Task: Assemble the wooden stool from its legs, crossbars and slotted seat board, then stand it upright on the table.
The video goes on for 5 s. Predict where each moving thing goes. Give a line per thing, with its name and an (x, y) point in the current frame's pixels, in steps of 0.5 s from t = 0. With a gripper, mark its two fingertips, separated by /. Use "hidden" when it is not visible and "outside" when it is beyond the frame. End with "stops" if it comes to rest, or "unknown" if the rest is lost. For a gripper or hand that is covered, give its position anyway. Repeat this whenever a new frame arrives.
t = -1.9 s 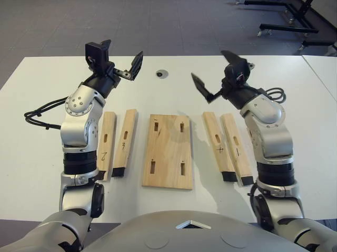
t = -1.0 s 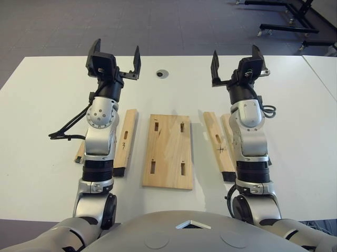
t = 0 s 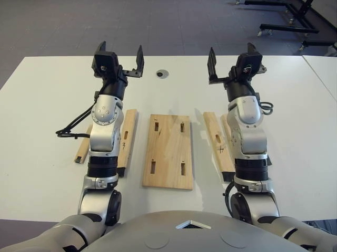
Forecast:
short wooden crossbar with black tape: (259, 145) (259, 145) (259, 145) (259, 145) (258, 145) (253, 124) (240, 53) (200, 56) (173, 61) (170, 69) (169, 72)
left gripper: (105, 41)/(141, 45) (86, 46)/(126, 50) (81, 48)/(122, 51) (77, 50)/(119, 53) (75, 51)/(117, 53) (84, 46)/(123, 48) (116, 38)/(144, 33) (147, 47)/(168, 40) (166, 54)/(185, 45) (169, 56)/(185, 50) (168, 57)/(178, 52)
right gripper: (211, 47)/(249, 43) (255, 91)/(289, 87) (251, 114)/(279, 111) (248, 137)/(268, 134) (247, 149)/(261, 147) (248, 130)/(258, 127) (235, 65)/(247, 60) (198, 70)/(210, 62) (174, 76)/(184, 65) (170, 82)/(180, 72) (169, 85)/(178, 75)

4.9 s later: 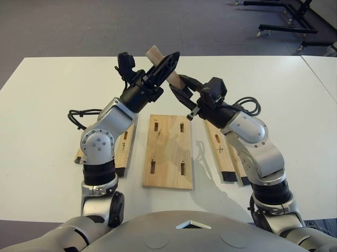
short wooden crossbar with black tape: (169, 72) (168, 72) (164, 68) (167, 72) (170, 75) (173, 79) (160, 70) (138, 88) (116, 105) (98, 119) (96, 123)
left gripper: (168, 57)/(179, 52) (168, 57)/(174, 54) (161, 50)/(167, 46) (165, 54)/(171, 51) (170, 59)/(175, 57) (174, 63)/(180, 62) (159, 54)/(164, 53) (136, 73)/(142, 72) (114, 92)/(121, 92) (95, 108)/(103, 108) (94, 112)/(101, 112)
right gripper: (170, 85)/(179, 75) (169, 85)/(178, 75) (170, 91)/(183, 76) (172, 92)/(188, 74) (174, 94)/(193, 71) (176, 95)/(199, 69) (211, 91)/(238, 70) (219, 86)/(250, 69) (227, 81)/(262, 68) (233, 78)/(272, 68) (233, 82)/(272, 74)

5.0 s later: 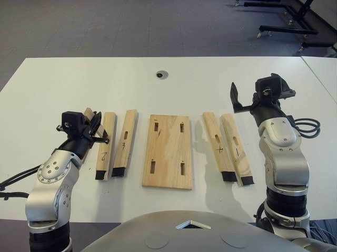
short wooden crossbar with black tape: (96, 123) (98, 125) (95, 125) (97, 124) (94, 127) (90, 129) (89, 128) (88, 128) (90, 129) (93, 129) (96, 128)
left gripper: (94, 112)/(101, 112) (95, 114)/(102, 114) (93, 114)/(100, 114) (95, 112)/(101, 112) (91, 116)/(97, 116) (85, 117)/(91, 116) (82, 116)/(88, 114) (82, 118)/(88, 116) (84, 119)/(90, 118) (86, 116)/(96, 115) (81, 102)/(102, 103)
right gripper: (233, 82)/(272, 74) (233, 82)/(272, 72) (230, 82)/(269, 72) (233, 82)/(272, 72) (231, 81)/(270, 67) (227, 81)/(264, 64) (224, 81)/(259, 64) (222, 80)/(258, 62) (222, 78)/(257, 61) (221, 78)/(257, 61) (219, 82)/(255, 68)

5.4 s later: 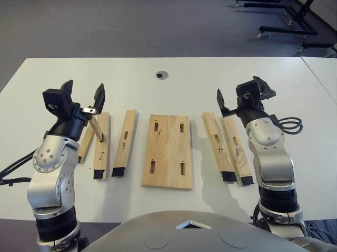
short wooden crossbar with black tape: (96, 128) (96, 128) (92, 125) (90, 123) (96, 122) (96, 122) (96, 122) (96, 122) (96, 122) (96, 122) (94, 119)
wooden leg marked 2: (102, 145) (102, 145) (102, 142) (101, 141) (102, 141) (102, 141) (102, 141) (102, 141) (102, 141) (102, 141) (102, 138)
left gripper: (72, 80)/(103, 83) (73, 59)/(104, 61) (71, 78)/(100, 79) (66, 74)/(93, 75) (21, 81)/(51, 79) (27, 88)/(54, 90) (53, 110)/(79, 113) (80, 132)/(104, 137) (87, 140)/(110, 146) (90, 146)/(112, 152) (92, 144)/(111, 149)
right gripper: (219, 89)/(253, 76) (219, 86)/(254, 74) (207, 83)/(241, 68) (207, 80)/(244, 66) (207, 86)/(244, 75) (211, 80)/(249, 72) (209, 83)/(247, 73) (208, 86)/(245, 75) (206, 86)/(242, 74) stops

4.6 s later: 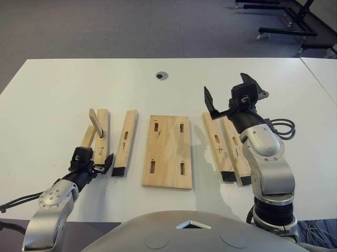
short wooden crossbar with black tape: (96, 122) (93, 119) (97, 87) (101, 56) (106, 29) (123, 23) (150, 33) (164, 47) (163, 51) (163, 63) (173, 48)
wooden leg marked 2: (102, 141) (102, 137) (110, 108) (119, 80) (129, 54) (152, 46) (192, 57) (211, 74) (210, 76) (208, 86) (218, 77)
left gripper: (92, 149)/(113, 153) (92, 143)/(110, 148) (99, 120)/(117, 123) (106, 96)/(123, 99) (115, 75)/(131, 77) (133, 72)/(147, 75) (160, 89)/(171, 96) (169, 103)/(179, 115) (169, 106)/(179, 118) (170, 114)/(179, 127) (170, 105)/(174, 118)
right gripper: (205, 86)/(241, 73) (205, 85)/(241, 72) (210, 79)/(247, 68) (214, 73)/(254, 63) (219, 64)/(259, 57) (227, 45)/(256, 43) (231, 33)/(243, 36) (213, 38)/(232, 41) (219, 37)/(232, 42) (218, 50)/(227, 56) (231, 41)/(239, 48)

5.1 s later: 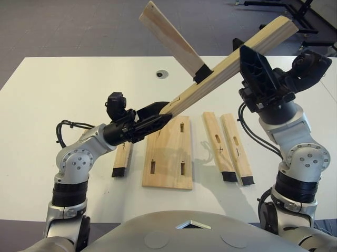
short wooden crossbar with black tape: (176, 43) (185, 65) (184, 88) (173, 100) (170, 98) (167, 96) (168, 100) (171, 99) (168, 106) (168, 116) (167, 123)
wooden leg marked 2: (220, 74) (224, 80) (218, 91) (204, 102) (202, 100) (200, 98) (201, 102) (204, 101) (200, 105) (201, 115) (201, 121)
slotted wooden seat board: (168, 151) (168, 151) (168, 151) (168, 151) (168, 151) (168, 151) (168, 151) (168, 151) (167, 153) (164, 163) (162, 169)
left gripper: (171, 102)/(173, 115) (157, 93)/(161, 103) (152, 88)/(156, 97) (156, 89)/(159, 100) (154, 90)/(155, 102) (152, 91)/(152, 104) (152, 93)/(152, 106) stops
right gripper: (235, 38)/(242, 46) (228, 55)/(227, 66) (214, 74)/(209, 89) (199, 87)/(195, 103) (197, 85)/(193, 101) (195, 82)/(191, 99) (195, 87)/(192, 103) (198, 86)/(194, 102) (193, 91)/(191, 107) (195, 101)/(194, 117) (195, 107)/(195, 123)

